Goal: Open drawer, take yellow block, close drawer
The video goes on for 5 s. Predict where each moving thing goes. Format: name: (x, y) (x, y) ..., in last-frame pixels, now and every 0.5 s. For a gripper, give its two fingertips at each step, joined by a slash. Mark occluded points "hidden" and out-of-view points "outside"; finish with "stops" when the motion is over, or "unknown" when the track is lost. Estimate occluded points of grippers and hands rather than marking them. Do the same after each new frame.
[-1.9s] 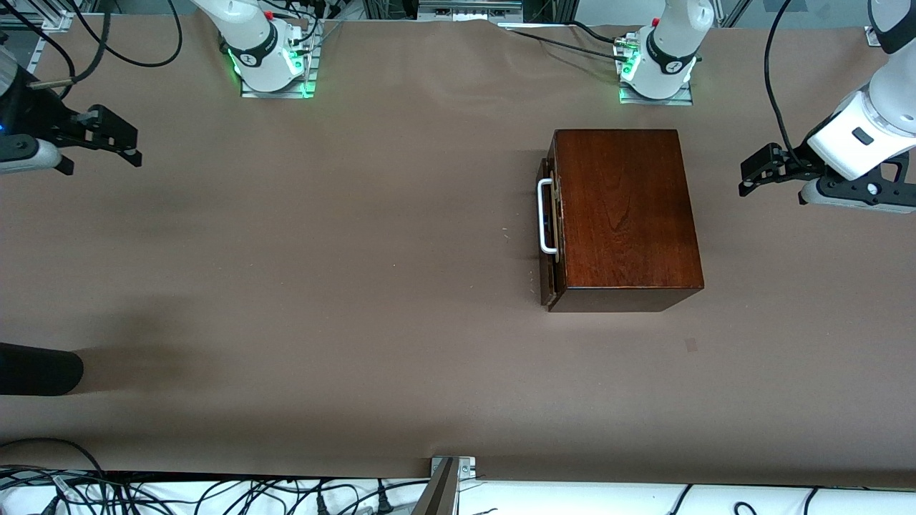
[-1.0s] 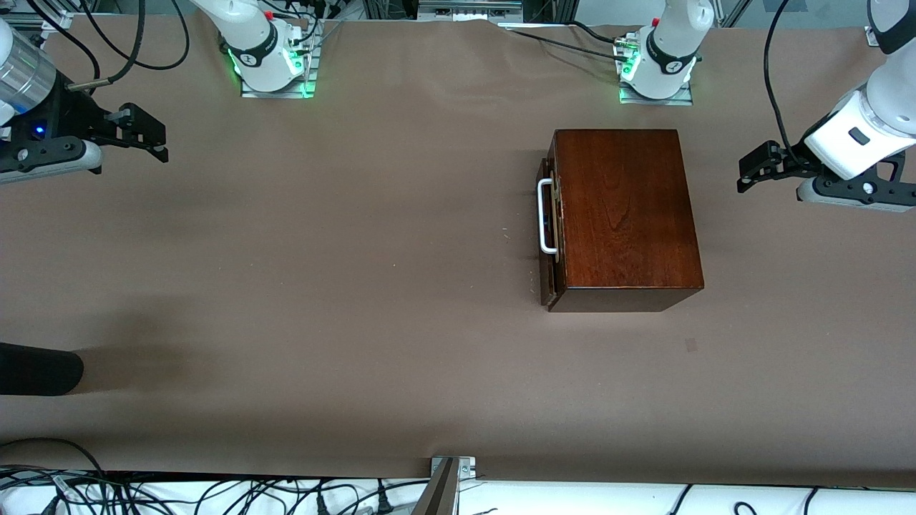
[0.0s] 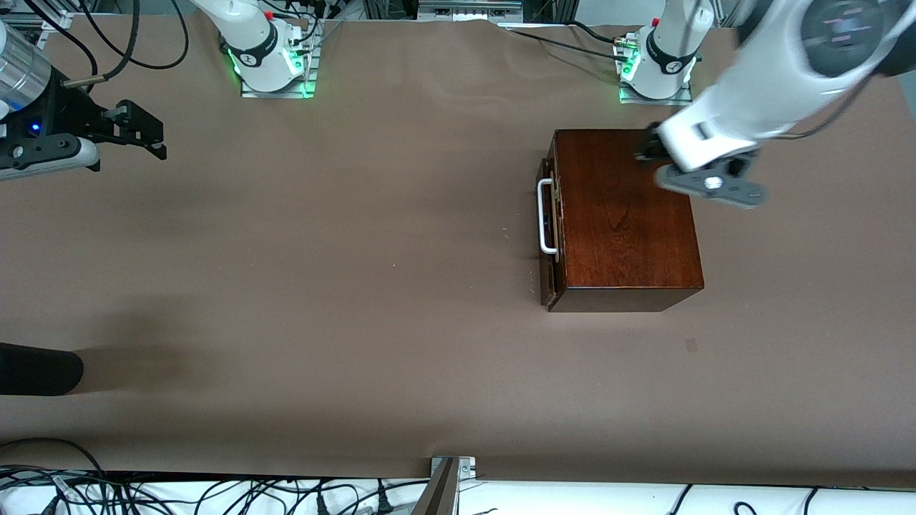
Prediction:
wooden drawer with white handle: (614, 217) (614, 217) (614, 217) (614, 217) (614, 217) (614, 217) (609, 217) (597, 217) (582, 217) (570, 217) (570, 217)
robot's left gripper: (650, 158)/(704, 173) (549, 175)/(600, 182) (518, 180)/(564, 183) (514, 198)/(555, 200) (510, 207)/(550, 208) (507, 205)/(546, 206) (509, 207)/(547, 207) (500, 207)/(537, 208) (467, 210)/(504, 210) (454, 211)/(492, 211) (473, 191)/(518, 190)
robot's right gripper: (101, 166)/(162, 155) (104, 163)/(164, 151) (103, 163)/(163, 151) (99, 164)/(159, 152) (105, 167)/(164, 156) (106, 176)/(164, 161) (113, 182)/(170, 167) stops

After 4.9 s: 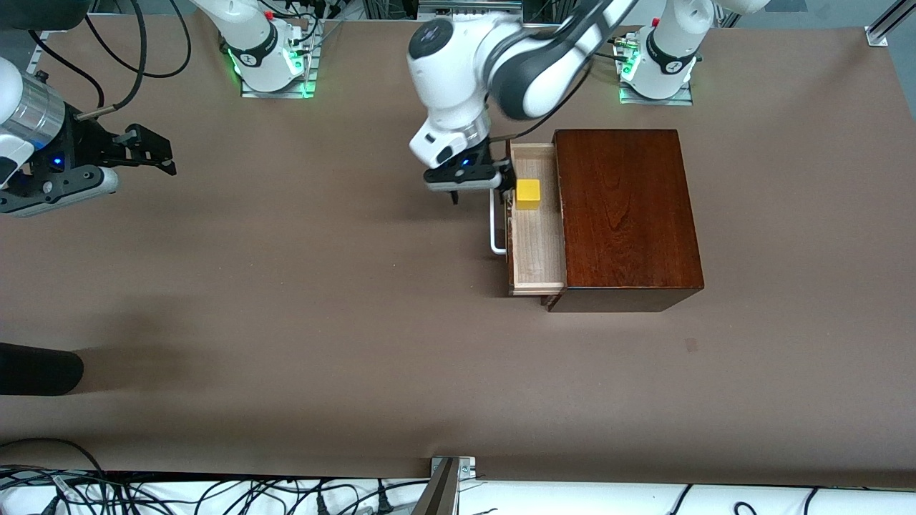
yellow block: (528, 193) (528, 193) (528, 193) (528, 193) (528, 193) (528, 193) (528, 193) (528, 193) (528, 193) (525, 191) (463, 212)
robot's left gripper: (463, 197)/(506, 195) (558, 176)/(613, 176) (674, 169)/(734, 173) (738, 185)/(791, 194) (750, 201)/(806, 207) (759, 182)/(814, 186) (756, 181)/(812, 186) (757, 178)/(813, 183) stops
robot's right gripper: (115, 187)/(171, 171) (146, 186)/(200, 164) (286, 172)/(328, 138) (444, 159)/(465, 121) (511, 162)/(520, 126) (525, 183)/(528, 148) (527, 192)/(527, 159) (529, 197)/(528, 164) (526, 208)/(525, 177) (526, 208)/(526, 189) (465, 206)/(475, 183)

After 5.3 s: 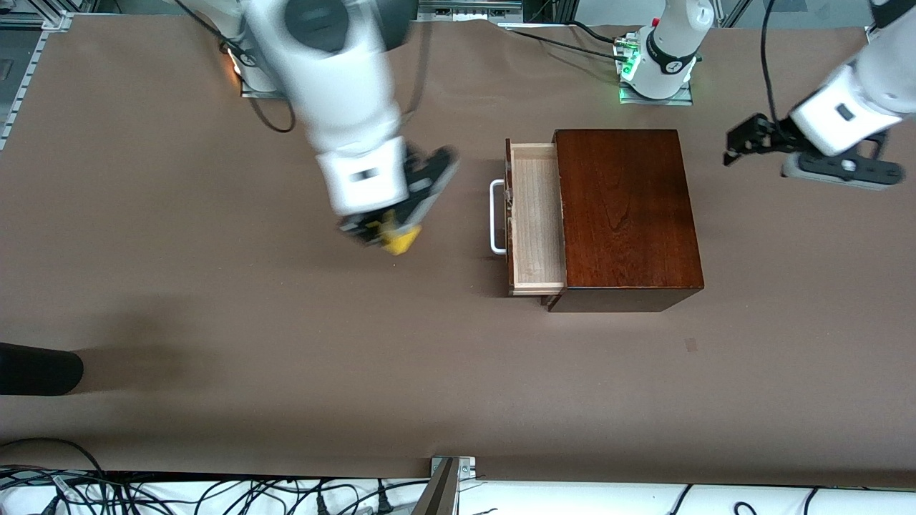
wooden drawer with white handle: (570, 217) (570, 217) (570, 217) (570, 217) (574, 217) (586, 217) (602, 217) (614, 217) stops
yellow block: (401, 236) (330, 247) (259, 257) (261, 257) stops
robot's left gripper: (732, 158)/(787, 167) (672, 143)/(712, 177) (562, 141)/(587, 183) (486, 167)/(493, 212) (475, 176)/(475, 216) (517, 179)/(515, 220) (540, 179)/(539, 220) (546, 176)/(546, 219) (625, 176)/(639, 225) (708, 193)/(748, 236) (739, 190)/(799, 207)
robot's right gripper: (382, 241)/(401, 216) (230, 246)/(257, 229) (228, 260)/(252, 251) (253, 255)/(274, 251) (247, 265)/(275, 259) (165, 265)/(215, 257) (147, 238)/(200, 230) (158, 234)/(211, 225) (157, 227)/(209, 218) stops

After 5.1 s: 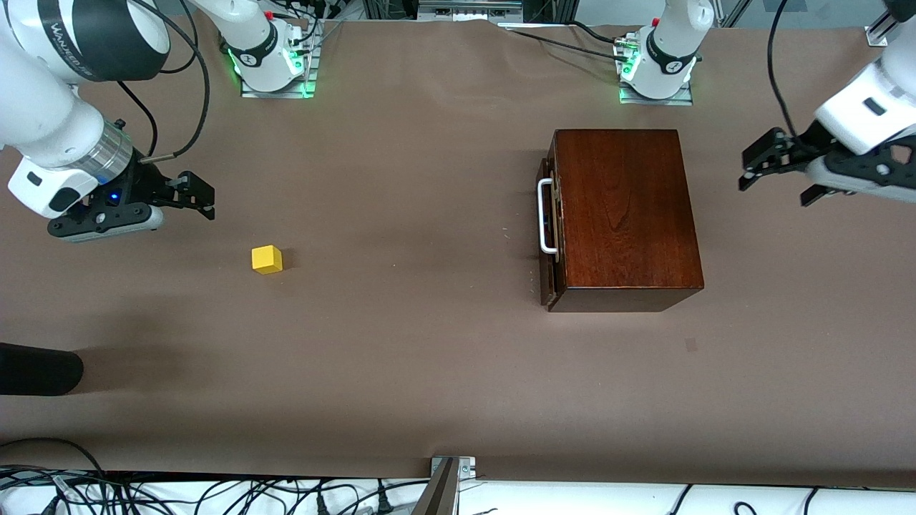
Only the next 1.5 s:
robot's left gripper: (747, 184)/(807, 198) (777, 163)/(836, 171) (769, 176)/(829, 184) unknown

